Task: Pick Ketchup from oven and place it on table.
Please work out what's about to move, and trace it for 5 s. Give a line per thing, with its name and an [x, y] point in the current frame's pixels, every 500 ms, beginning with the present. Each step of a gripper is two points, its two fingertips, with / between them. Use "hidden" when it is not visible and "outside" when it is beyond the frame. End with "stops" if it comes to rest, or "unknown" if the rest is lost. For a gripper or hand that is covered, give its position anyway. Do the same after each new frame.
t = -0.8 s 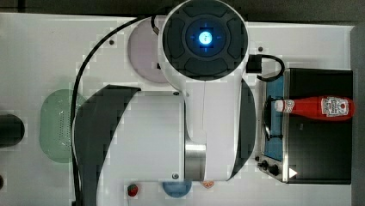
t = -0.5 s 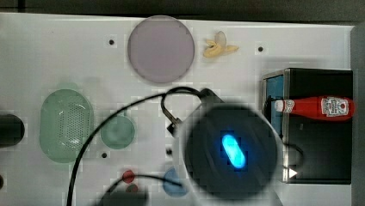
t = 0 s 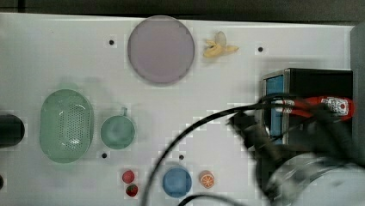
red ketchup bottle: [317, 108] [317, 108] [317, 108] [317, 108] [316, 109] [319, 107] [321, 108] [296, 82] hidden [173, 118] hidden
gripper: [269, 166]/[242, 125] [316, 141]/[305, 104] [337, 144]/[330, 111] [343, 117]/[344, 85] [326, 126]/[325, 98] [326, 119]/[326, 98] [329, 127]/[327, 106] [323, 97]/[318, 70] [226, 65]/[209, 40] [185, 100]/[169, 85] [202, 119]/[190, 105]

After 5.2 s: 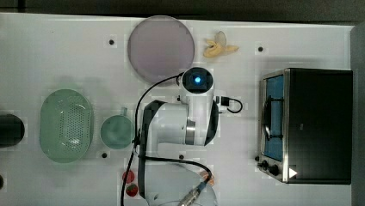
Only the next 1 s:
gripper: [202, 122]/[190, 109] [202, 125]/[186, 107] [206, 104]/[186, 82]

